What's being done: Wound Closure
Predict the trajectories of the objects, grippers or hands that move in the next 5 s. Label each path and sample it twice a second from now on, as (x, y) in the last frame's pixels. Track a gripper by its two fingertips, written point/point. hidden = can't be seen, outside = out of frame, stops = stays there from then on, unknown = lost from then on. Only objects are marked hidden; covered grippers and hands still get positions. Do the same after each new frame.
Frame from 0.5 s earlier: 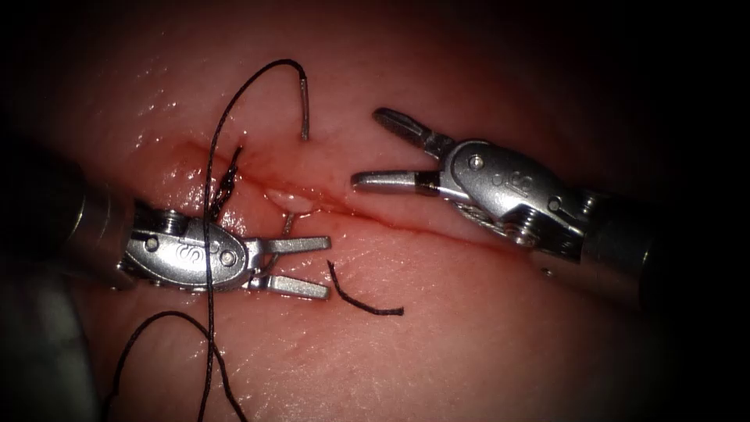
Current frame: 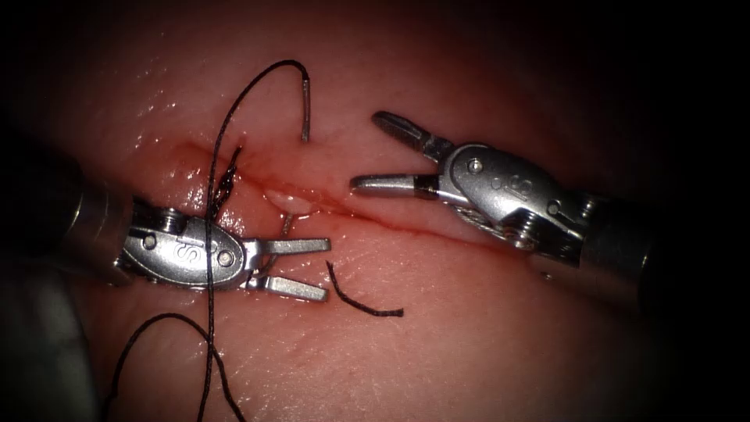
curved suture needle: (294, 185) (293, 181) (291, 177) (294, 179) (293, 177) (290, 176) (283, 188) (259, 229) (238, 239) (218, 226) (180, 107)
long black suture thread: (209, 252) (207, 250) (206, 248) (214, 252) (219, 254) (220, 256) (214, 262) (192, 262) (180, 236) (175, 191) (198, 97)
left gripper: (329, 244)/(326, 295) (312, 231)/(307, 294) (294, 219)/(288, 294) (287, 237)/(285, 264) (285, 228)/(282, 254) (280, 217)/(277, 241) (276, 215)/(272, 240) (256, 234)/(248, 256) (220, 248)/(208, 275) (172, 258)/(158, 295) (136, 133)/(125, 170)
right gripper: (374, 117)/(350, 184) (372, 119)/(349, 186) (370, 122)/(347, 189) (368, 123)/(344, 189) (368, 127)/(346, 194) (371, 135)/(347, 200) (373, 139)/(348, 206) (373, 142)/(349, 209) (372, 143)/(349, 210) (372, 143)/(348, 210) (370, 149)/(347, 215)

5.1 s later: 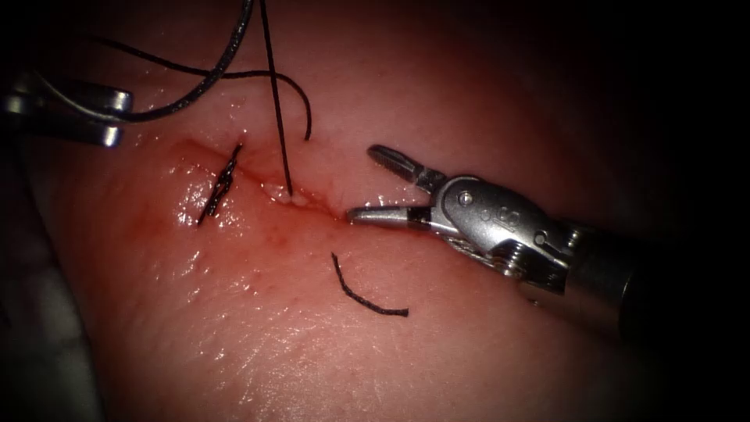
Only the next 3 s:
curved suture needle: (171, 77) (167, 71) (163, 65) (209, 116) (249, 142) (271, 154) (289, 164)
long black suture thread: (204, 76) (204, 77) (205, 77) (158, 123) (160, 126) stops
left gripper: (129, 101)/(120, 137) (131, 92)/(123, 127) (132, 83)/(126, 117) (175, 179)/(171, 210) (227, 224)/(223, 252) (255, 245)/(252, 272) (280, 260)/(278, 286)
right gripper: (369, 150)/(347, 216) (370, 151)/(347, 216) (370, 151)/(348, 217) (373, 150)/(349, 216) (386, 133)/(362, 202) (397, 108)/(369, 166) (394, 101)/(364, 145)

